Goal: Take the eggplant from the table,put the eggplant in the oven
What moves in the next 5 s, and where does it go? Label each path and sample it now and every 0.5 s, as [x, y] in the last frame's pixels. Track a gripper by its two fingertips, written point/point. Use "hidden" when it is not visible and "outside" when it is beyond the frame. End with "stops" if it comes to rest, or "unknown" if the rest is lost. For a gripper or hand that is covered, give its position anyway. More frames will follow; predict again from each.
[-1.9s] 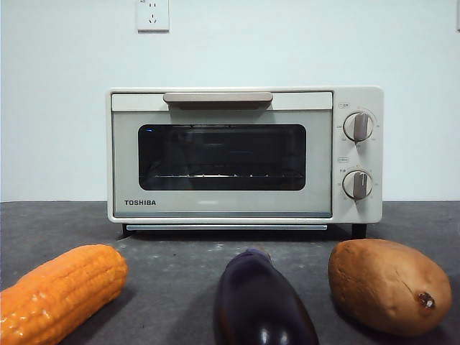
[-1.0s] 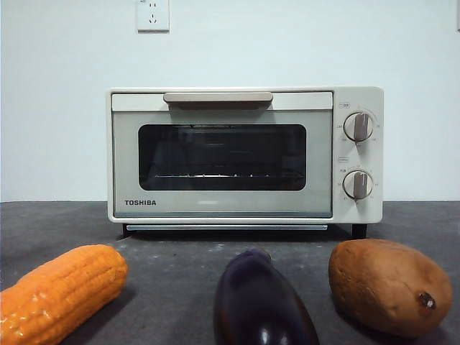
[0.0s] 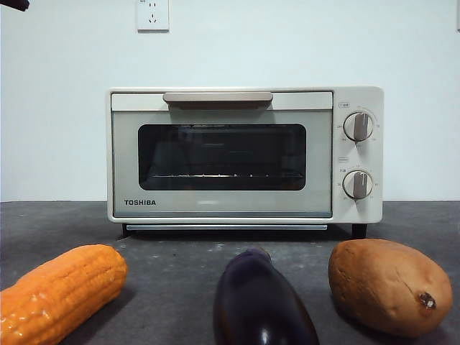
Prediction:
purple eggplant: [264, 305] [264, 305] [264, 305] [267, 305] hidden hidden hidden hidden hidden [264, 64] [235, 132]
oven door with glass window: [222, 155] [222, 155] [222, 155] [222, 155] [222, 155] [222, 155] [221, 156] [217, 191] [214, 233] stops
left gripper: [25, 11]/[29, 6] [29, 14]/[33, 8] [29, 14]/[33, 8] [41, 16]/[45, 11] [95, 29]/[99, 24] [161, 59]/[165, 55] [205, 99]/[210, 96] [187, 84]/[193, 80] [110, 80]/[117, 76] [14, 130]/[21, 124] [5, 130]/[12, 125]
right gripper: outside [303, 26]/[334, 48] [211, 177]/[288, 198] [196, 319]/[281, 308] outside outside outside outside outside [187, 114]/[198, 105] [210, 149]/[217, 140]

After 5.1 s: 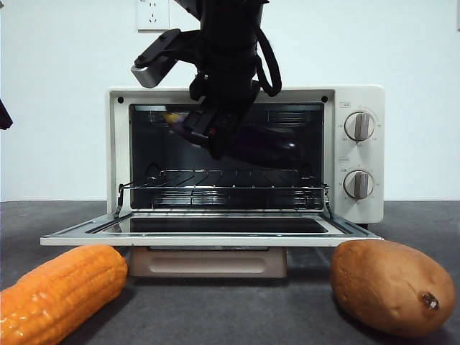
purple eggplant: [239, 142] [236, 164] [233, 164] [232, 165] [232, 165] [233, 164] [235, 159] [234, 152] [234, 157] stops
oven door with glass window: [214, 232] [214, 232] [214, 232] [214, 232] [214, 232] [215, 230] [220, 209] [223, 160] [224, 155] stops
left gripper: [5, 129]/[12, 124] [6, 129]/[12, 123] [8, 145]/[14, 140] [31, 205]/[38, 198] [46, 251]/[56, 243] [58, 259]/[71, 250] [80, 234]/[88, 228] [111, 155]/[115, 150] [119, 98]/[123, 93] [93, 72]/[97, 67] [40, 71]/[45, 65]
right gripper: [216, 158]/[222, 149] [217, 180]/[223, 170] [189, 167]/[200, 157] [175, 94]/[182, 86] outside outside outside outside outside [399, 102]/[389, 97] [390, 107]/[385, 101]

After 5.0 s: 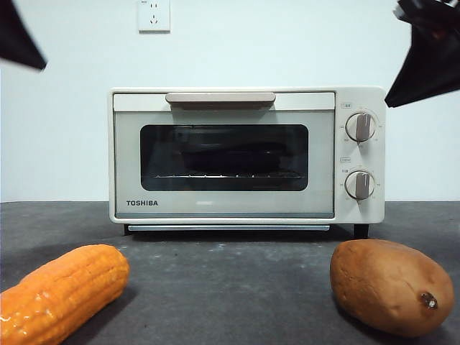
left gripper: [42, 70]/[47, 63] [6, 111]/[11, 103] outside outside outside outside outside outside outside outside outside
right gripper: [390, 107]/[385, 101] [402, 116]/[399, 109] [402, 116]/[398, 108] [402, 116]/[398, 108] [402, 114]/[397, 106] [402, 115]/[398, 107] [402, 115]/[398, 107] outside outside outside outside

